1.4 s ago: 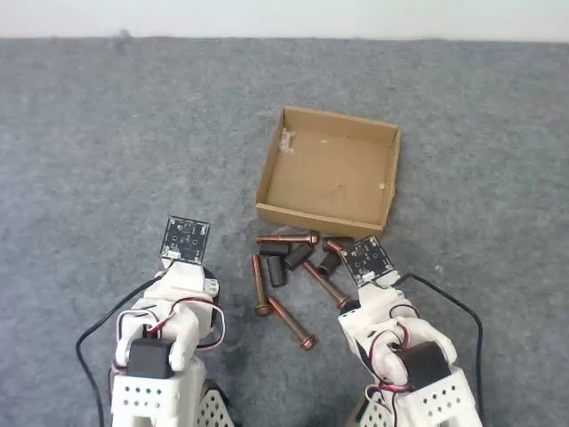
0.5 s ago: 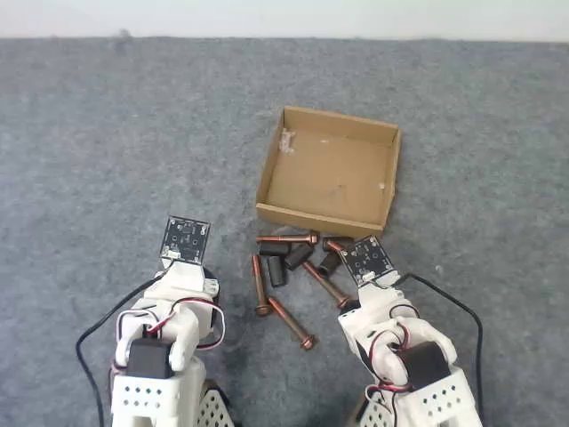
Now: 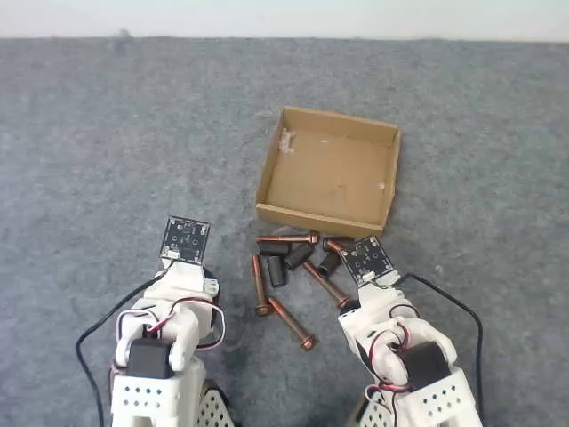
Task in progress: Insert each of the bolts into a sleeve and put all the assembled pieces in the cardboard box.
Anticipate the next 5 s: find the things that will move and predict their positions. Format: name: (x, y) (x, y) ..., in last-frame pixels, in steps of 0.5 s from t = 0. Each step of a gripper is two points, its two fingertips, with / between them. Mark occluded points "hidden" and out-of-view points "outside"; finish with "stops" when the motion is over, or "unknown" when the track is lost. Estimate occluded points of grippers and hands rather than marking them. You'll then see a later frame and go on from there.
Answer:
left gripper: (192, 286)/(199, 287) (192, 286)/(199, 287) (192, 286)/(199, 287) (193, 286)/(200, 287) (193, 273)/(200, 273) (191, 250)/(199, 251) (190, 245)/(203, 246) (184, 245)/(205, 246) (183, 245)/(203, 246) (186, 245)/(198, 246) (187, 246)/(196, 246)
right gripper: (349, 302)/(357, 299) (349, 302)/(357, 299) (349, 302)/(357, 299) (349, 302)/(357, 299) (349, 302)/(357, 299) (363, 287)/(371, 285) (370, 265)/(381, 262) (335, 267)/(349, 257) (307, 269)/(325, 256) (284, 272)/(305, 257) (273, 274)/(296, 259)

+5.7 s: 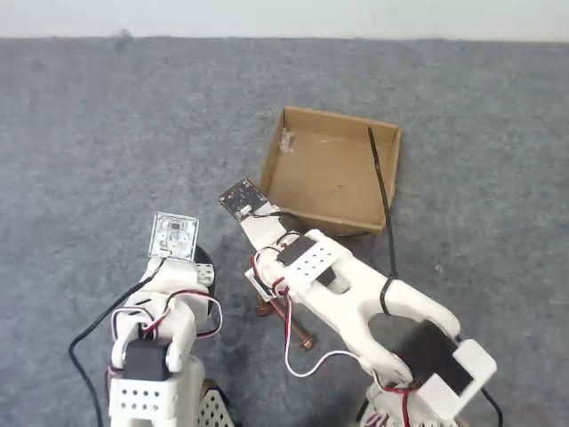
copper bolt: (260, 286) (260, 286) (260, 286) (260, 286) (260, 286) (260, 286) (260, 286) hidden hidden hidden (241, 283)
left gripper: (187, 246)/(196, 246) (187, 246)/(196, 246) (187, 246)/(196, 246) (186, 244)/(195, 245) (180, 236)/(190, 237) (217, 257)/(230, 263) (245, 272)/(262, 285) (245, 272)/(265, 285) (244, 276)/(266, 284) (241, 277)/(256, 284) (237, 268)/(245, 275)
right gripper: (269, 278)/(294, 262) (275, 274)/(292, 264) (302, 269)/(318, 261) (339, 276)/(355, 269) (368, 277)/(384, 272) (374, 278)/(390, 272) stops

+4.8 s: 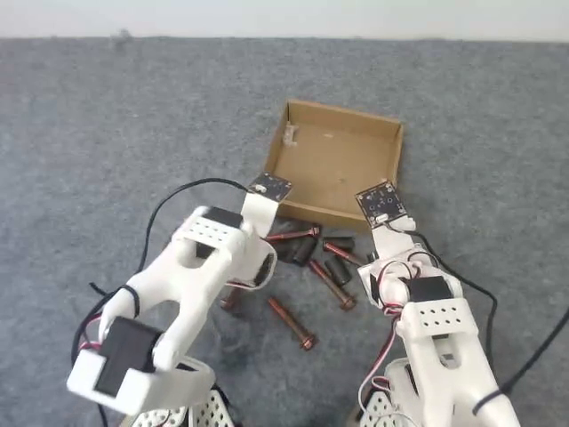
copper bolt: (241, 283) hidden (236, 269) hidden hidden (226, 246) (228, 240) (224, 243) (220, 243) (218, 240) (217, 236)
left gripper: (239, 276)/(249, 281) (233, 257)/(239, 266) (235, 261)/(243, 269) (243, 276)/(249, 285) (235, 266)/(241, 274) (223, 249)/(230, 257) (218, 237)/(227, 244) (212, 241)/(222, 247) (206, 241)/(216, 246) (202, 237)/(213, 240) (201, 233)/(212, 233)

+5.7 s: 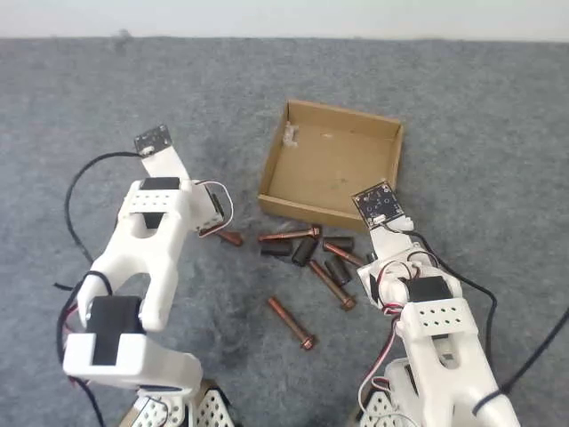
black sleeve: hidden hidden hidden hidden (367, 243) (313, 237) (308, 209) (302, 207) (304, 222) (299, 232) (283, 239)
copper bolt: (215, 230) (212, 233) (212, 235) (208, 230) (201, 222) stops
left gripper: (199, 228)/(211, 223) (199, 230)/(210, 225) (203, 229)/(213, 225) (201, 222)/(212, 219) (194, 213)/(204, 211) stops
right gripper: (374, 278)/(390, 272) (374, 278)/(390, 272) (374, 278)/(390, 272) (369, 266)/(385, 261) (360, 246)/(376, 241) (305, 239)/(321, 231) (298, 213)/(317, 205) (293, 210)/(311, 202) (295, 226)/(312, 218) (291, 234)/(307, 227) (275, 243)/(292, 235)

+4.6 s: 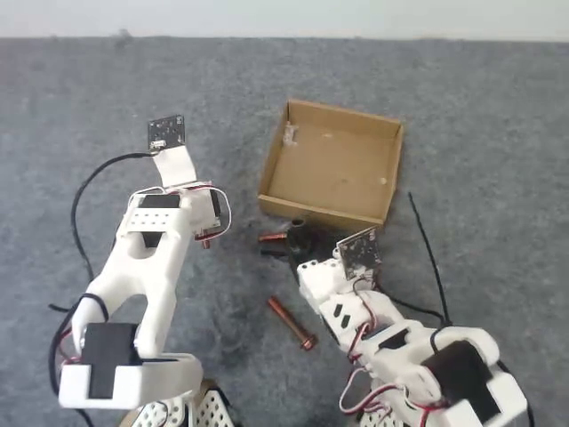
black sleeve: (298, 233) (283, 238) (282, 233) (281, 235) (278, 238) (278, 238) (278, 238) hidden hidden hidden hidden
copper bolt: (201, 220) (202, 217) (205, 196) (218, 167) (238, 169) (258, 176) (256, 179) (260, 187) (269, 199) (272, 207) (276, 215)
left gripper: (194, 212)/(204, 209) (195, 209)/(205, 207) (198, 188)/(209, 185) (212, 158)/(222, 156) (232, 160)/(243, 160) (251, 167)/(263, 168) (249, 171)/(260, 172) (253, 179)/(264, 180) (262, 190)/(274, 191) (265, 199)/(277, 200) (269, 207)/(281, 208)
right gripper: (290, 236)/(306, 229) (275, 241)/(292, 233) (274, 236)/(291, 228) (273, 239)/(290, 230) (269, 241)/(287, 232) stops

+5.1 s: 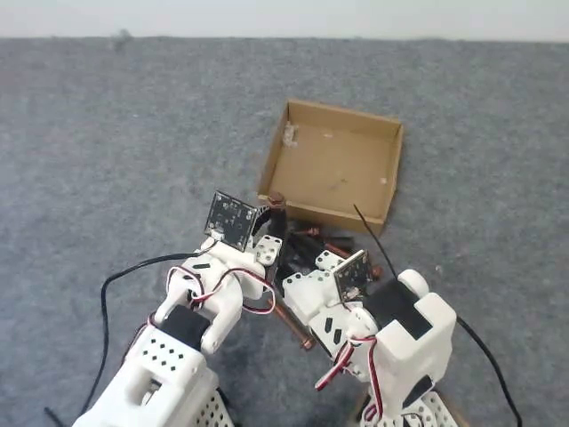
black sleeve: hidden hidden (278, 238) (280, 241) (282, 242) (291, 239) (306, 241) (321, 238) (335, 215) hidden hidden
copper bolt: (276, 217) (277, 228) (278, 240) (280, 245) (282, 247) (291, 245) (306, 247) (321, 243) (339, 213) (350, 192) (361, 172)
left gripper: (269, 209)/(282, 210) (239, 195)/(268, 194) (209, 181)/(255, 178) (199, 209)/(234, 207) (196, 241)/(216, 241) (200, 247)/(218, 247) (204, 254)/(220, 253) stops
right gripper: (269, 242)/(286, 233) (269, 242)/(287, 233) (269, 242)/(287, 234) (271, 244)/(289, 236) (274, 245)/(291, 237) (282, 243)/(299, 235) (297, 244)/(314, 237) (313, 241)/(330, 234) (332, 210)/(348, 206) (342, 190)/(359, 186) (353, 169)/(370, 166)

